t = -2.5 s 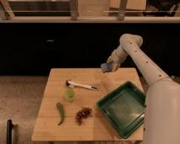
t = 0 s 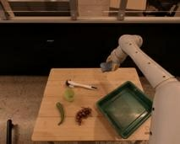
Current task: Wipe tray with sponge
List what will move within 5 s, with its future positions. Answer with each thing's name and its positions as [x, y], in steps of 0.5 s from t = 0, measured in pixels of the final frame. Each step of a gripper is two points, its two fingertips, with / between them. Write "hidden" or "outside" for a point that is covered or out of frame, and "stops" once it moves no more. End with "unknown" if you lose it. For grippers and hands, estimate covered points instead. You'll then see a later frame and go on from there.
blue sponge: [106, 67] [105, 67] [104, 67] [103, 67] [103, 66] [103, 67] [103, 70] [107, 75] [110, 80] [113, 84] [114, 89]
robot's right gripper: [109, 65]/[109, 64] [109, 65]/[108, 64] [108, 64]/[107, 63] [107, 64]/[106, 63] [106, 64]/[106, 63] [106, 64]/[106, 63] [105, 66]/[104, 65] [109, 72]/[109, 71] [113, 77]/[113, 76] [116, 81]/[115, 80] [118, 86]/[118, 84]

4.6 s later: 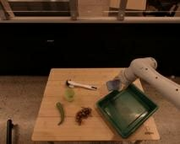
blue sponge: [113, 85] [115, 89] [117, 92] [119, 94] [121, 97] [124, 99] [125, 102] [126, 103] [126, 105] [126, 106] [125, 107]
robot's right gripper: [116, 82]/[115, 81] [118, 86]/[118, 85] [122, 91]/[122, 90] [129, 94]/[128, 93] [128, 96]/[128, 95] [128, 97]/[128, 96] [129, 99]/[128, 97] [130, 101]/[129, 100] [130, 103]/[129, 102] [130, 104]/[129, 102] [129, 104]/[128, 103]

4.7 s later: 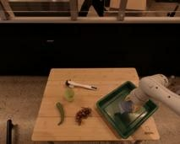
blue sponge: [126, 107] [124, 106] [123, 107] [125, 104] [125, 102] [120, 103] [124, 110] [131, 108] [129, 104] [120, 105] [122, 105]
robot's right gripper: [129, 104]/[128, 103] [128, 103]/[127, 102] [127, 104]/[126, 103] [127, 103]/[127, 102] [128, 98]/[128, 97] [122, 100]/[122, 99] [126, 107]/[125, 106] [134, 106]/[134, 105] [133, 101]/[132, 100] [122, 102]/[121, 101] [125, 109]/[124, 108]

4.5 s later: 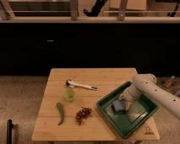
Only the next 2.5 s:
blue sponge: [120, 105] [122, 105] [124, 105] [123, 104] [120, 106] [124, 112]
robot's right gripper: [122, 102]/[121, 101] [125, 109]/[124, 108] [130, 107]/[129, 106] [126, 101]/[125, 100] [122, 103]/[122, 102] [126, 108]/[125, 107]

